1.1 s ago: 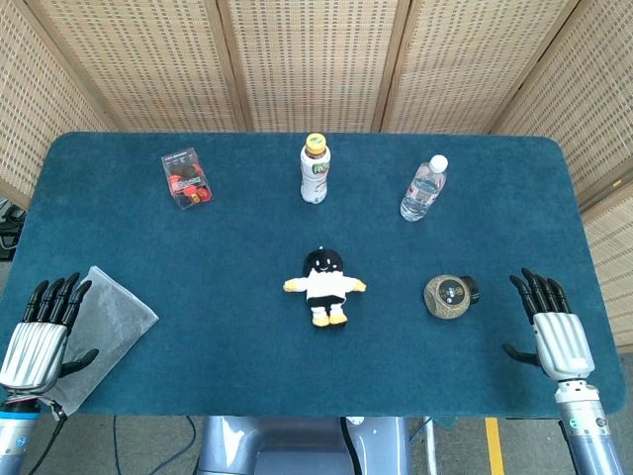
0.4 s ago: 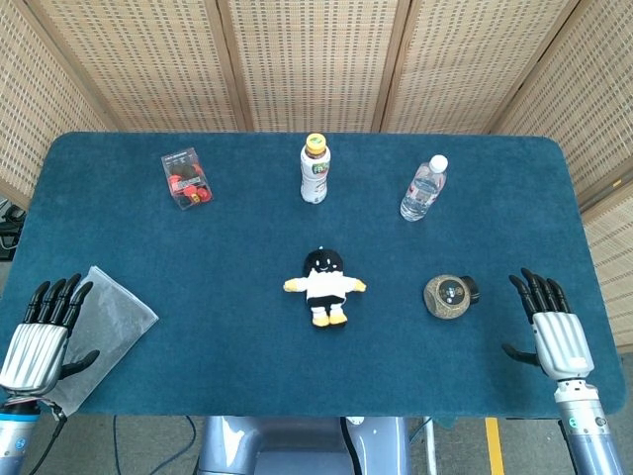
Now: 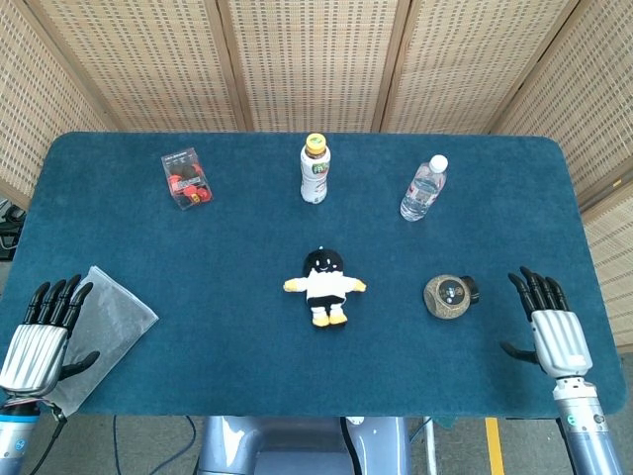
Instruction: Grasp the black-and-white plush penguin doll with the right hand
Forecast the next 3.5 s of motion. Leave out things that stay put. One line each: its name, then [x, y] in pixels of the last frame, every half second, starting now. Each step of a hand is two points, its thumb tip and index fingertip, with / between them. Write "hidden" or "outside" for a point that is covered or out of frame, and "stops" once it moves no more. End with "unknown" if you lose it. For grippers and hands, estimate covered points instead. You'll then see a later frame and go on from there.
left robot hand: [99, 353]/[92, 284] [95, 350]/[85, 280] [87, 344]/[73, 274] [88, 344]/[75, 273] [87, 342]/[74, 271] stops
right robot hand: [500, 343]/[508, 274] [456, 311]/[457, 240] [368, 305]/[361, 244] [325, 299]/[324, 250] [306, 298]/[303, 260] [298, 300]/[290, 269] [297, 299]/[290, 272] [296, 296]/[292, 273]

